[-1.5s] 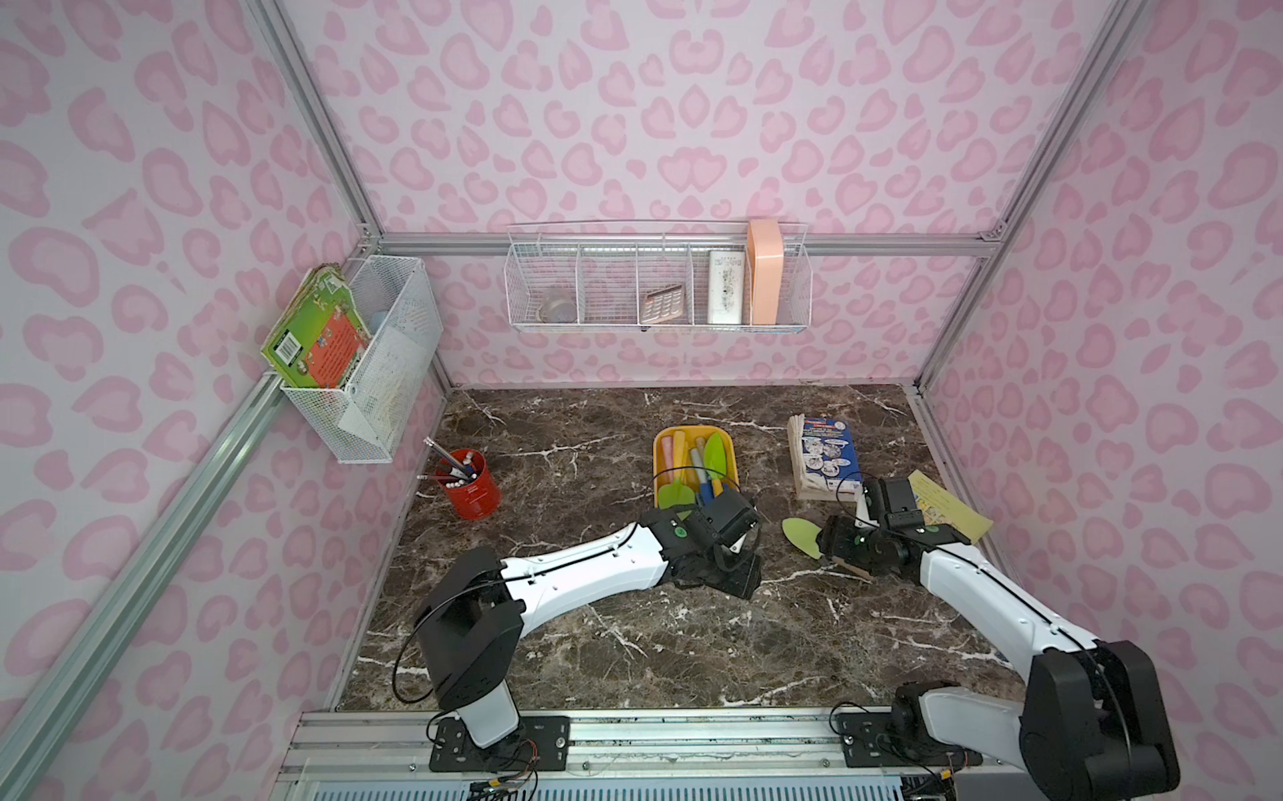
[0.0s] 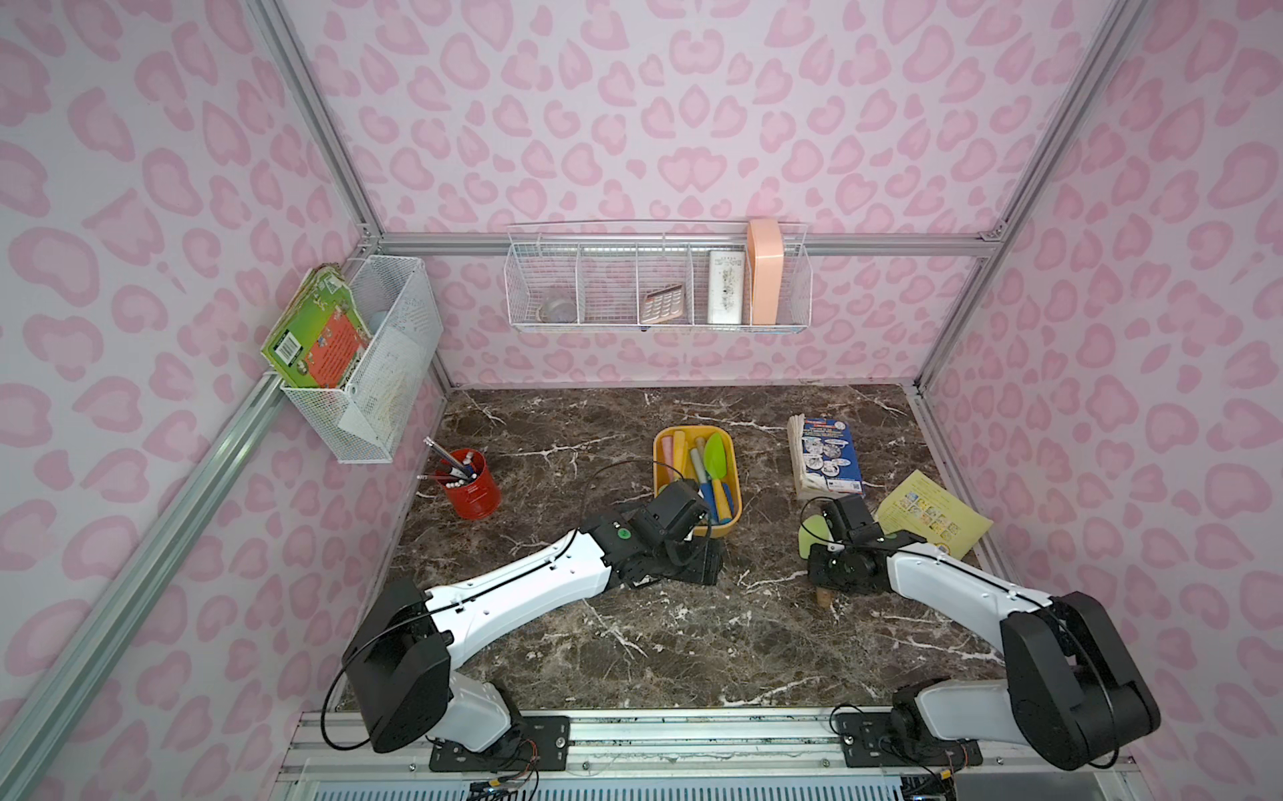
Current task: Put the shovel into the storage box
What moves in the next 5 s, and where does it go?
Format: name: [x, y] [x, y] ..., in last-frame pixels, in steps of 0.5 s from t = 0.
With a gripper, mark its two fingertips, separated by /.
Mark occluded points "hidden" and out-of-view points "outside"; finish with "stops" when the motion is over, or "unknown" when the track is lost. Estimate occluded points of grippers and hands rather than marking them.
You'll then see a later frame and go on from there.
light green shovel with wooden handle: [818, 557] [782, 517] [747, 477] [709, 465] [700, 469] stops
robot's left gripper: [682, 559]/[721, 565] [641, 552]/[681, 552] [614, 555]/[654, 552] [608, 563]/[649, 558] [607, 564]/[647, 559] [608, 566]/[648, 562] [612, 559]/[652, 554] [600, 539]/[655, 537] [558, 510]/[615, 516] [477, 505]/[534, 503] [482, 504]/[531, 498]
robot's right gripper: [812, 573]/[824, 576] [795, 538]/[806, 540] [747, 498]/[757, 500] [708, 477]/[717, 478] [694, 485]/[703, 487] [692, 475]/[706, 479] [696, 485]/[710, 487] [709, 498]/[731, 497] [755, 468]/[802, 467] [860, 472]/[918, 485] [880, 498]/[937, 515]

